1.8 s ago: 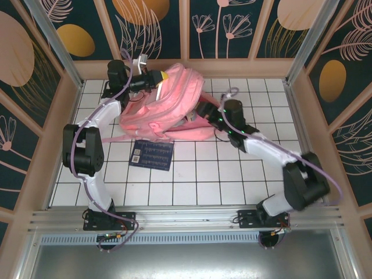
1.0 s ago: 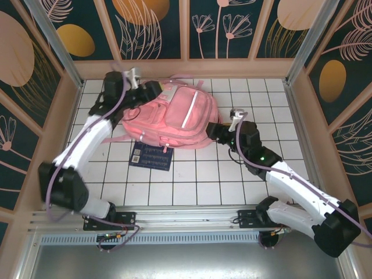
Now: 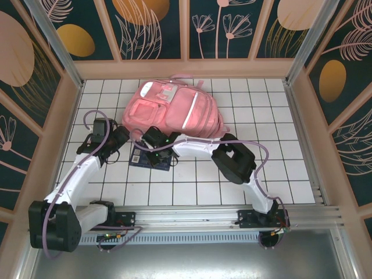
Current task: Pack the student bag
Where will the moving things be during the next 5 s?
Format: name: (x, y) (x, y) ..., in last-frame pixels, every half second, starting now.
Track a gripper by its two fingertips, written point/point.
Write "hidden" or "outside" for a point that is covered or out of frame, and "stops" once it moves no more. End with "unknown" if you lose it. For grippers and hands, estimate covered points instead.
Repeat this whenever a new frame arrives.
dark blue book: (152, 155) (163, 167) (172, 170) (178, 173) (180, 174) (184, 173) (189, 172) (192, 173) (190, 173) (189, 172) (187, 170)
robot's left gripper: (116, 142)/(125, 133) (119, 139)/(128, 131) (153, 150)/(163, 147) (167, 157)/(176, 156) (173, 164)/(183, 163) (173, 165)/(182, 164) (174, 169)/(184, 168) (178, 173)/(186, 171) stops
robot's right gripper: (153, 160)/(153, 160) (169, 172)/(169, 172) (191, 168)/(195, 167) (198, 176)/(203, 176) (197, 177)/(202, 179) (199, 168)/(204, 170) (207, 161)/(213, 163) (205, 172)/(211, 175) (199, 173)/(206, 175) (199, 172)/(205, 175) (196, 168)/(200, 172)

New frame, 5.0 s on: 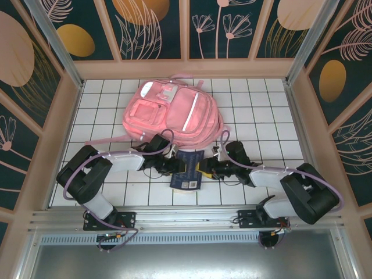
dark blue book: (187, 170) (192, 171) (191, 155) (192, 143) (192, 138) (191, 134) (190, 122) (189, 110) (202, 106) (224, 106) (243, 109)
robot's left gripper: (180, 173)/(186, 171) (182, 174)/(188, 172) (172, 163)/(182, 160) (184, 136)/(189, 138) (183, 133)/(188, 136) (186, 133)/(186, 137) (183, 134)/(183, 134) (180, 119)/(180, 119) (179, 106)/(179, 106) (182, 107)/(182, 106) (179, 99)/(189, 96)
robot's right gripper: (196, 168)/(200, 172) (200, 171)/(200, 172) (202, 159)/(203, 160) (198, 144)/(199, 144) (200, 141)/(200, 140) (201, 140)/(201, 139) (204, 138)/(205, 137) (202, 138)/(205, 135) (199, 121)/(202, 117) (206, 110)/(207, 110) (247, 117)/(248, 117)

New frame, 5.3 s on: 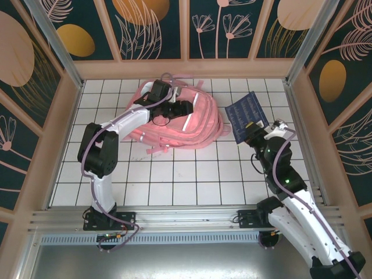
pink backpack: (173, 114) (173, 114) (174, 114) (177, 114) (174, 119) (174, 121) (174, 122) (174, 123) (174, 122) (173, 122) (175, 125)
dark blue book: (247, 118) (245, 121) (239, 126) (244, 125) (238, 126) (219, 133) (206, 126) hidden hidden hidden hidden
robot's left gripper: (183, 113)/(192, 110) (191, 113)/(195, 111) (195, 114)/(200, 113) (199, 110)/(200, 110) (183, 96)/(183, 96) (180, 94)/(180, 94) (180, 94)/(180, 93) (179, 92)/(179, 92) (178, 92)/(178, 92) (175, 90)/(175, 90) (174, 93)/(174, 93)
robot's right gripper: (251, 123)/(252, 124) (249, 126)/(250, 127) (244, 129)/(246, 130) (249, 129)/(250, 130) (244, 128)/(245, 129) (228, 134)/(228, 134) (216, 126)/(216, 127) (195, 115)/(196, 116) (173, 112)/(176, 117) (183, 112)/(191, 120) (217, 126)/(225, 132)

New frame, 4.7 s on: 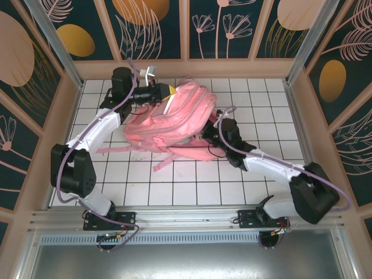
pink backpack: (173, 123) (177, 127) (180, 130) (181, 128) (185, 123) stops
robot's left gripper: (175, 91)/(175, 91) (181, 97)/(181, 97) (195, 120)/(195, 120) (196, 116)/(196, 116) (200, 113)/(200, 112) stops
robot's right gripper: (192, 119)/(200, 126) (230, 129)/(238, 134) (220, 137)/(222, 138) (186, 166)/(191, 164) (176, 164)/(184, 162) (178, 159)/(181, 159) (191, 158)/(194, 158) (203, 151)/(203, 151) (194, 154)/(200, 154) (186, 155)/(193, 154) (191, 161)/(198, 159)

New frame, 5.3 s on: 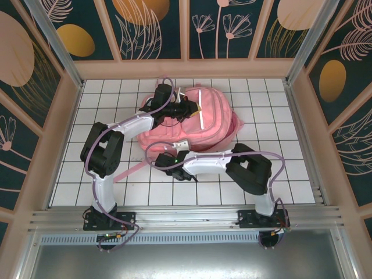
pink backpack: (187, 124) (187, 124) (187, 124) (184, 123) (180, 120) (175, 117) (173, 117) (172, 117) (171, 117) (185, 103) (186, 101)
robot's left gripper: (199, 109)/(199, 109) (199, 109)/(199, 109) (188, 109)/(192, 105) (155, 118)/(166, 107) (146, 156)/(153, 145) (151, 151)/(155, 145) (149, 145)/(149, 144) (147, 144)/(148, 143) (146, 141)/(147, 140) (148, 123)/(157, 116) (146, 122)/(156, 114)
robot's right gripper: (191, 159)/(197, 157) (196, 156)/(196, 156) (199, 160)/(199, 160) (184, 160)/(185, 160) (169, 155)/(169, 155) (168, 156)/(168, 156) (175, 159)/(175, 159) (188, 157)/(188, 157) (206, 154)/(206, 154) (181, 166)/(181, 166) (188, 142)/(193, 142)

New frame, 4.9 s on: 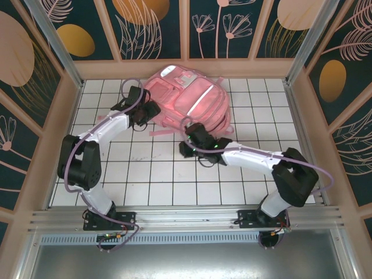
robot's left gripper: (146, 118)/(156, 110) (147, 125)/(156, 117) (149, 125)/(158, 117) (148, 126)/(157, 118) (147, 126)/(156, 118) (147, 126)/(156, 118) (147, 126)/(156, 118) (146, 126)/(155, 118) (164, 137)/(173, 129) (169, 138)/(177, 130) (176, 130)/(176, 130)
robot's right gripper: (182, 148)/(185, 147) (192, 137)/(201, 140) (195, 137)/(206, 138) (205, 133)/(215, 134) (222, 135)/(226, 135) (197, 133)/(204, 134) (197, 133)/(205, 134) (207, 138)/(207, 138) (211, 140)/(211, 140) (208, 138)/(208, 138) (210, 138)/(215, 140)

